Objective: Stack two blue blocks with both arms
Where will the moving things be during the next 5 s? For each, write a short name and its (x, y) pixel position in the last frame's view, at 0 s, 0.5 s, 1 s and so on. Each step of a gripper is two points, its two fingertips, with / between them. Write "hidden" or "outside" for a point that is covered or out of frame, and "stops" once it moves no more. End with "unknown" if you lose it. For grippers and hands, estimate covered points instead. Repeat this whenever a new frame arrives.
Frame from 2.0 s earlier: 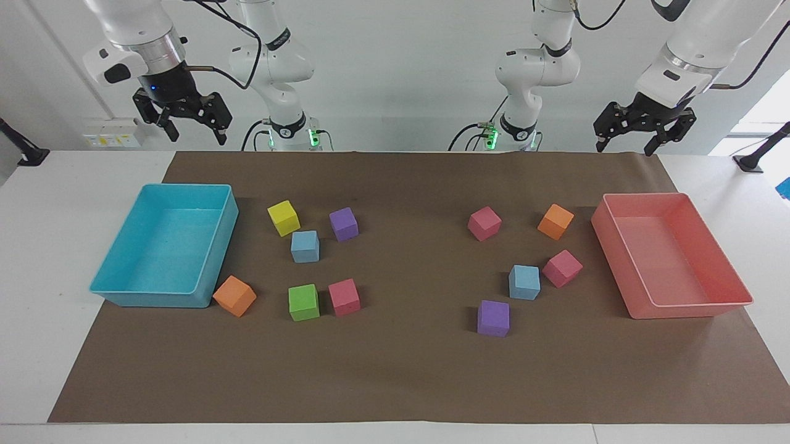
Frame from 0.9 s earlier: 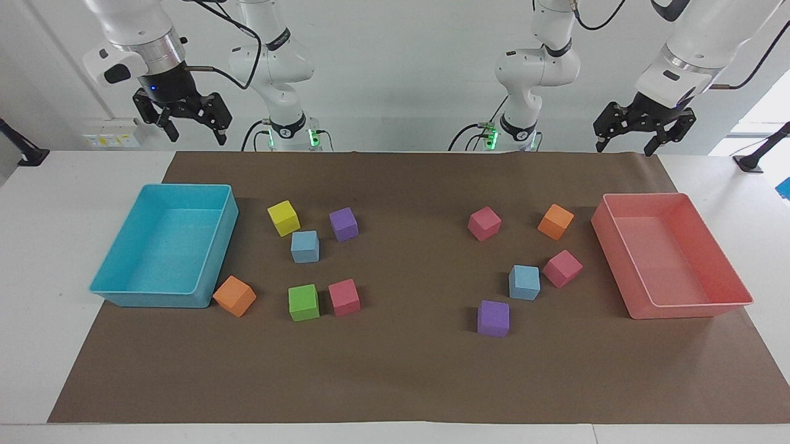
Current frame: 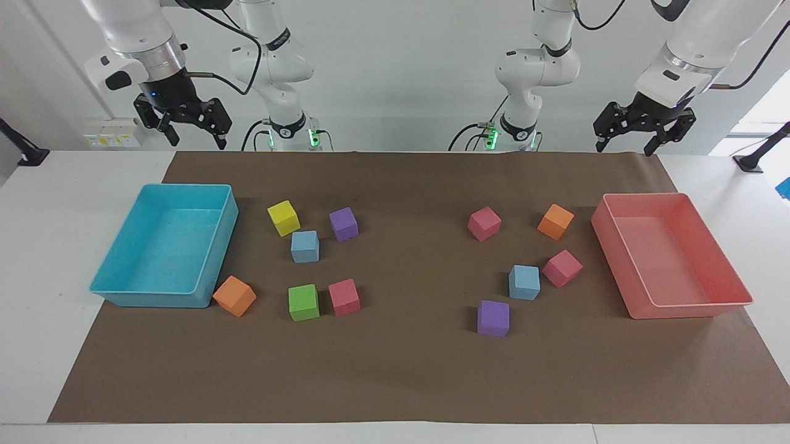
light blue block: (305, 247) (305, 247) (305, 247) (305, 247) (305, 247) (305, 247) (305, 247) (305, 247) (304, 248) (302, 244) (301, 229)
robot's right gripper: (177, 143)/(221, 146) (193, 162)/(235, 164) (238, 191)/(278, 192) (260, 224)/(298, 225) (273, 235)/(307, 236) (283, 246)/(316, 245) (286, 247)/(318, 247) (287, 248)/(319, 248) (294, 250)/(315, 249) (293, 248)/(315, 248) (286, 223)/(310, 221)

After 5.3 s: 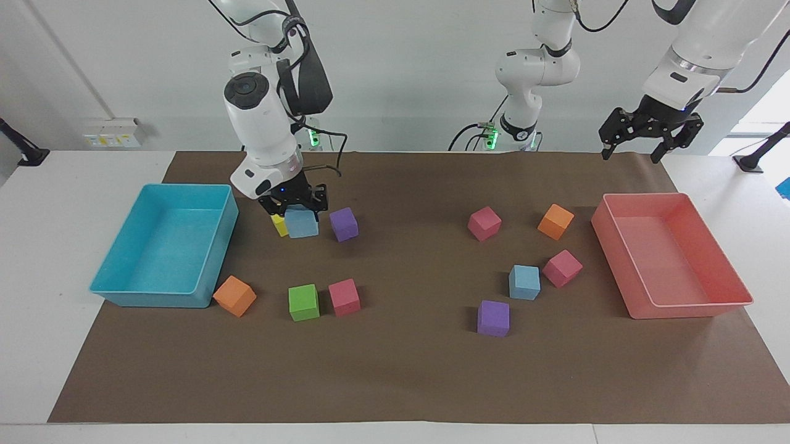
light blue block: (301, 222) (364, 222) (405, 236) (421, 249) (419, 255) stops
robot's left gripper: (609, 156)/(654, 159) (593, 184)/(638, 188) (588, 217)/(632, 221) (548, 255)/(588, 257) (524, 278)/(561, 279) (515, 279)/(550, 280) (509, 280)/(543, 282) (508, 280)/(543, 282) (508, 279)/(542, 283) (506, 280)/(540, 284) (512, 283)/(533, 285)
robot's right gripper: (292, 222)/(317, 220) (354, 222)/(378, 222) (393, 237)/(416, 237) (412, 252)/(434, 252) (407, 258)/(429, 258) (405, 258)/(426, 258) (405, 257)/(426, 257) (401, 255)/(431, 255) (396, 251)/(431, 250) (374, 262)/(408, 256) (382, 257)/(404, 248)

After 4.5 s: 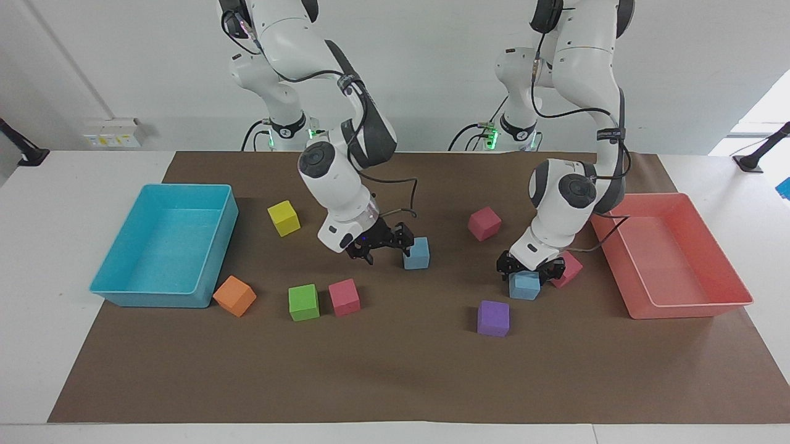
light blue block: (525, 282) (523, 284) (524, 284) (528, 279) (514, 268) (473, 255) (445, 249) (422, 245) stops
robot's left gripper: (506, 280)/(540, 284) (512, 283)/(533, 285) (512, 283)/(534, 286) (515, 281)/(537, 283) (508, 266)/(531, 268) (460, 255)/(482, 255) (432, 245)/(454, 245) (410, 245)/(432, 246) (408, 244)/(429, 244) stops
robot's right gripper: (373, 262)/(407, 255) (381, 257)/(402, 248) (388, 253)/(389, 253) stops

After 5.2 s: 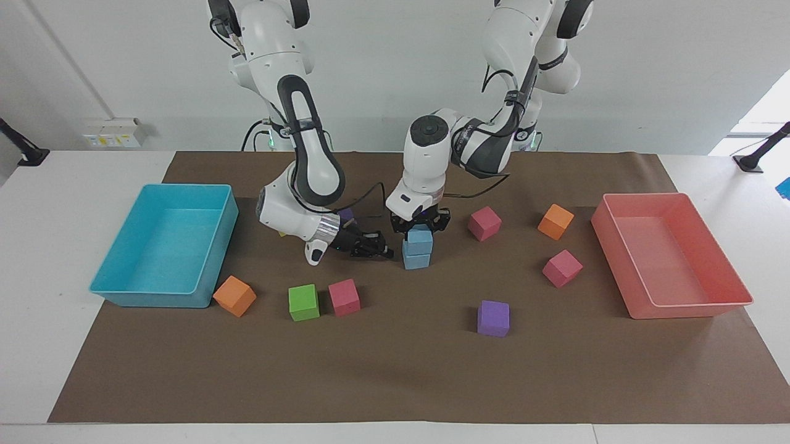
robot's left gripper: (407, 240)/(429, 239) (407, 241)/(428, 240) (408, 241)/(428, 240) (407, 241)/(428, 240) (407, 241)/(428, 240) (407, 241)/(428, 240) (407, 242)/(427, 241) (403, 241)/(431, 239) (401, 240)/(435, 238) (435, 221)/(471, 218) (514, 179)/(555, 181)
robot's right gripper: (392, 256)/(392, 256) (392, 256)/(392, 256) (392, 256)/(392, 256) (392, 256)/(392, 256) (392, 256)/(392, 256) (392, 256)/(392, 256) (392, 256)/(392, 256) (392, 256)/(392, 256) (392, 256)/(392, 256) (380, 259)/(380, 259) (341, 255)/(343, 254)

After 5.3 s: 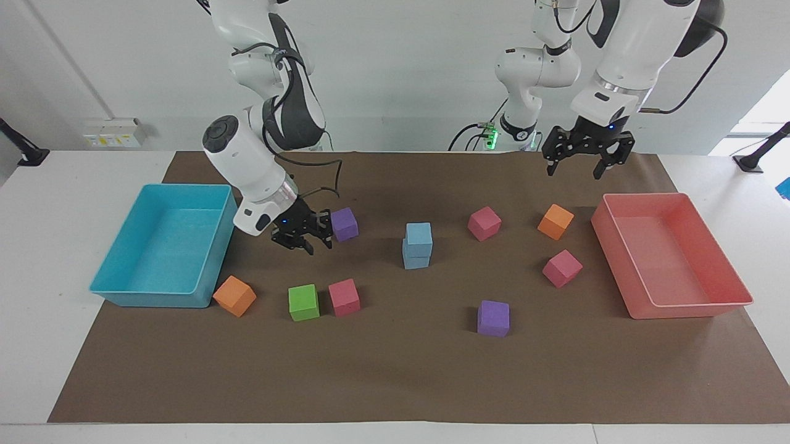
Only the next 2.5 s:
robot's left gripper: (552, 173)/(595, 176) (584, 163)/(629, 166) stops
robot's right gripper: (314, 252)/(329, 247) (249, 235)/(289, 226) (184, 198)/(229, 194) (174, 163)/(218, 164) (177, 155)/(221, 155) (174, 147)/(220, 148)

